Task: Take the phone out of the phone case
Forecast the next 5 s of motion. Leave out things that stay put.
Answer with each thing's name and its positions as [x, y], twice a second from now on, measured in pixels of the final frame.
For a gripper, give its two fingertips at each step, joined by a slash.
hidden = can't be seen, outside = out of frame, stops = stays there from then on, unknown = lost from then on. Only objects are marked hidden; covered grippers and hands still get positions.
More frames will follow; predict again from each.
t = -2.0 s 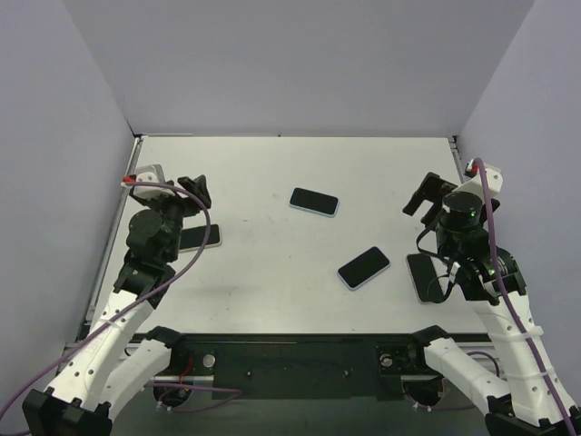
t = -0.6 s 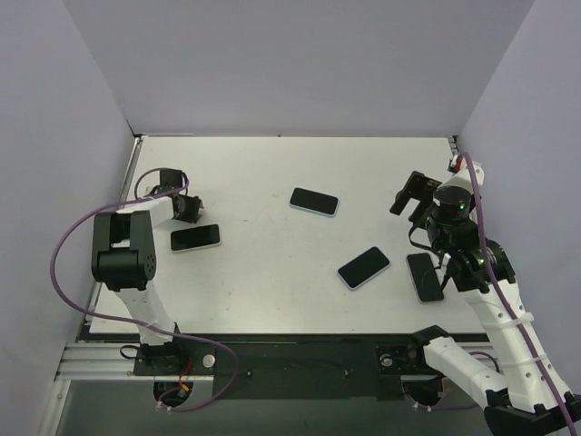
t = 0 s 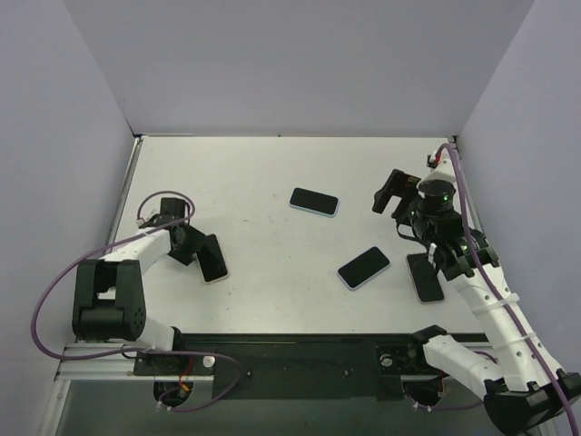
black phone: [212, 258] [223, 255] [223, 255] [223, 255] [223, 255] [223, 255] [223, 254] [224, 246] stops
beige phone case: [212, 258] [223, 255] [223, 255] [223, 255] [223, 255] [223, 255] [223, 254] [224, 246] stops
robot's left gripper: [194, 259]/[203, 245] [198, 256]/[220, 239] [205, 258]/[223, 237] [208, 260]/[225, 239] [204, 259]/[221, 237] [210, 271]/[225, 248] [214, 270]/[227, 246] [220, 260]/[232, 235] [221, 260]/[231, 235] [222, 260]/[230, 235] [216, 261]/[221, 235]
robot's right gripper: [376, 195]/[412, 206] [357, 204]/[392, 210] [360, 203]/[396, 209] [361, 202]/[397, 209] [361, 203]/[396, 209] [361, 203]/[396, 209] [362, 202]/[398, 209] [362, 203]/[398, 209] [362, 204]/[398, 210] [351, 208]/[386, 212] [329, 219]/[363, 218]

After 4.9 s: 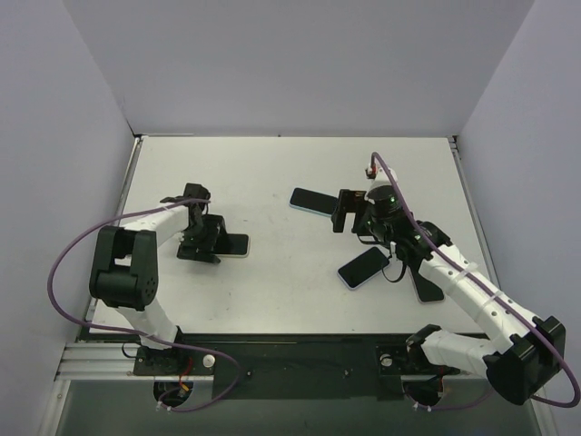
black phone: [224, 244] [224, 244] [224, 239] [223, 234] [230, 248] [245, 251] [270, 240] [279, 229] stops
beige phone case: [224, 244] [224, 244] [224, 239] [223, 234] [230, 248] [245, 251] [270, 240] [279, 229] stops
robot's left gripper: [217, 262]/[223, 236] [217, 260]/[221, 234] [216, 252]/[219, 225] [215, 248]/[221, 228] [214, 254]/[229, 234] [237, 253]/[254, 234] [247, 243]/[264, 231] [250, 220]/[259, 214] [275, 209]/[275, 209] [287, 201]/[287, 201] [288, 208]/[288, 207]
robot's right gripper: [332, 218]/[367, 218] [320, 224]/[354, 221] [318, 224]/[353, 220] [317, 223]/[351, 219] [305, 234]/[337, 228] [255, 265]/[274, 263] [267, 257]/[270, 257] [281, 243]/[282, 243] [276, 245]/[277, 245] [288, 262]/[294, 255] [293, 272]/[295, 266]

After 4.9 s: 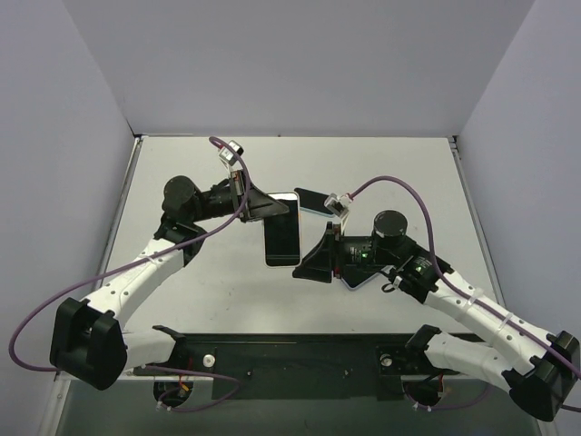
black phone: [282, 229] [277, 230] [270, 233] [269, 226] [269, 220] [266, 216] [262, 213] [259, 211] [253, 203] [271, 183] [280, 183]
beige phone case: [282, 229] [277, 230] [270, 233] [269, 226] [269, 220] [266, 216] [262, 213] [259, 211] [253, 203] [271, 183] [280, 183]
robot's left gripper: [288, 207]/[288, 207] [286, 208]/[286, 208] [280, 210]/[278, 209] [275, 201]/[275, 200] [269, 197]/[269, 196] [266, 192]/[266, 190] [263, 188]/[263, 187] [261, 187]/[261, 186] [258, 181]/[257, 179] [258, 208]/[261, 210] [268, 210]/[269, 212]
robot's right gripper: [293, 272]/[295, 267] [290, 272]/[291, 269] [279, 272]/[279, 267] [298, 258]/[315, 253] [298, 233]/[303, 233] [289, 233]/[293, 235] [288, 233]/[292, 234] [276, 236]/[280, 238] [256, 225]/[259, 227] [269, 205]/[270, 206] [276, 200]/[276, 202]

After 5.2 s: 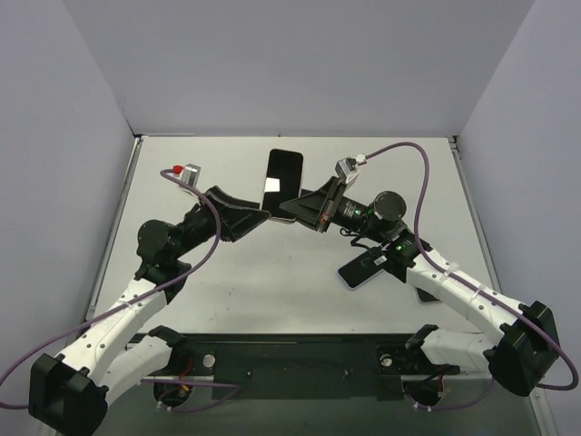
black phone: [282, 185] [284, 185] [283, 181] [282, 177] [284, 175] [285, 174] [287, 176] [301, 191] [373, 190] [409, 193] [411, 197]
beige phone case: [282, 185] [284, 185] [282, 183] [281, 180] [283, 177] [284, 175] [285, 176] [270, 185] [227, 200] [225, 189] [225, 189]
robot's left gripper: [269, 206]/[269, 211] [269, 209]/[269, 211] [269, 211]/[269, 215] [270, 224]/[270, 224] [257, 207]/[261, 225] [261, 198]/[262, 206] [270, 194]/[271, 196] [252, 199]/[253, 198] [221, 208]/[221, 207] [194, 203]/[216, 192] [258, 197]/[277, 191]
robot's right gripper: [280, 206]/[280, 208] [284, 207]/[283, 208] [283, 207]/[282, 209] [286, 196]/[285, 199] [287, 194]/[286, 196] [285, 195]/[285, 197] [284, 195]/[284, 197] [288, 223]/[290, 224] [371, 199]/[373, 201] [403, 197]/[407, 202] [414, 201]/[432, 213]

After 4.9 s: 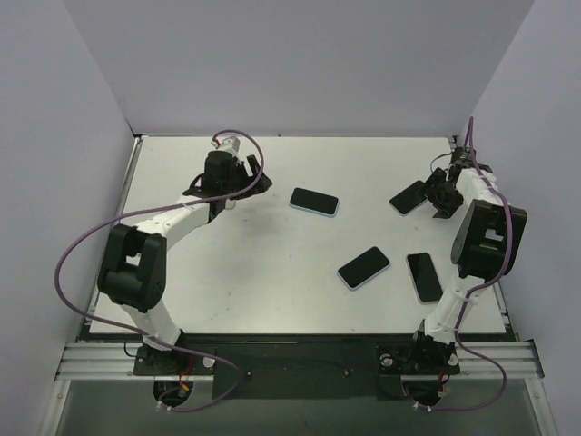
phone in light blue case: [314, 202] [314, 202] [317, 203] [314, 205] [312, 207] [307, 209] [307, 213] [307, 219] [305, 227] [300, 235] [285, 233]
robot's left gripper: [250, 189]/[270, 183] [276, 201]/[292, 190] [290, 200]/[304, 191] [287, 203]/[300, 191] [250, 193]/[270, 184] [225, 228]/[246, 225] [221, 242]/[242, 239] [233, 242]/[251, 231] [274, 238]/[283, 220] [299, 225]/[303, 220] [292, 215]/[293, 215]
robot's right gripper: [416, 204]/[432, 216] [331, 186]/[349, 196] [331, 199]/[341, 208] [332, 207]/[338, 213] [326, 197]/[351, 199] [302, 221]/[325, 213] [294, 222]/[313, 213] [300, 234]/[322, 227] [296, 241]/[317, 239] [293, 248]/[313, 243] [302, 256]/[315, 250]

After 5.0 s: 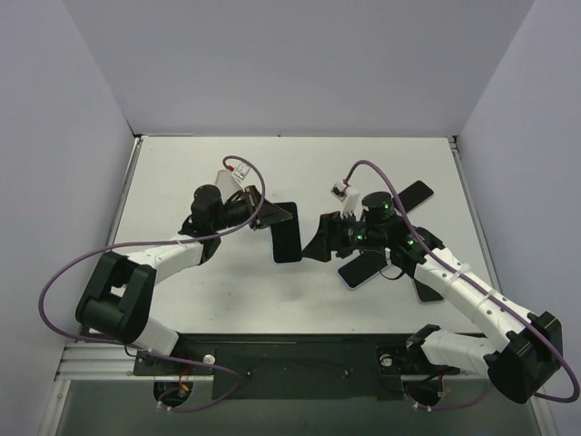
phone in light blue case: [285, 233] [283, 233] [278, 235] [271, 239] [260, 235] [267, 226] [265, 225] [268, 215] [271, 211] stops
robot's left gripper: [291, 216]/[292, 215] [293, 214]/[292, 214] [292, 216]/[291, 215] [296, 222]/[295, 221] [272, 210]/[270, 210] [278, 204]/[277, 204] [275, 203]/[274, 203] [281, 191]/[280, 190] [275, 191]/[274, 191] [265, 188]/[265, 188] [266, 188]/[266, 187]
robot's right gripper: [303, 254]/[318, 247] [294, 264]/[297, 261] [290, 272]/[291, 268] [285, 269]/[286, 266] [290, 273]/[301, 263] [280, 270]/[283, 259] [279, 263]/[281, 257] [276, 238]/[281, 236] [297, 236]/[312, 233] [316, 234]/[329, 233] [295, 225]/[301, 227]

